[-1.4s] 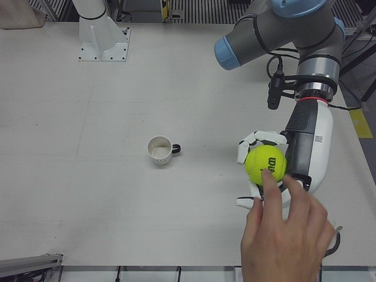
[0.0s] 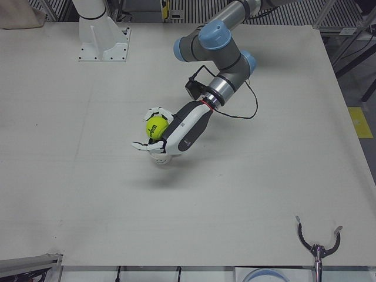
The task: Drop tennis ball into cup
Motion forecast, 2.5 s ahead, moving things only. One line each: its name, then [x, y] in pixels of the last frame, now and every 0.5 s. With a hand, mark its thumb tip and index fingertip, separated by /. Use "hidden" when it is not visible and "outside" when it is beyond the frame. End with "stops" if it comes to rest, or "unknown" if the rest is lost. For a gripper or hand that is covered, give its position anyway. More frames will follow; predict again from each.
yellow tennis ball: [157, 128] [153, 127] [162, 148] [162, 149] stops
robot hand: [145, 119]/[133, 144] [138, 112]/[130, 163] [139, 113]/[134, 167] [169, 139]/[177, 204] [198, 165]/[220, 242] [215, 179]/[244, 263]

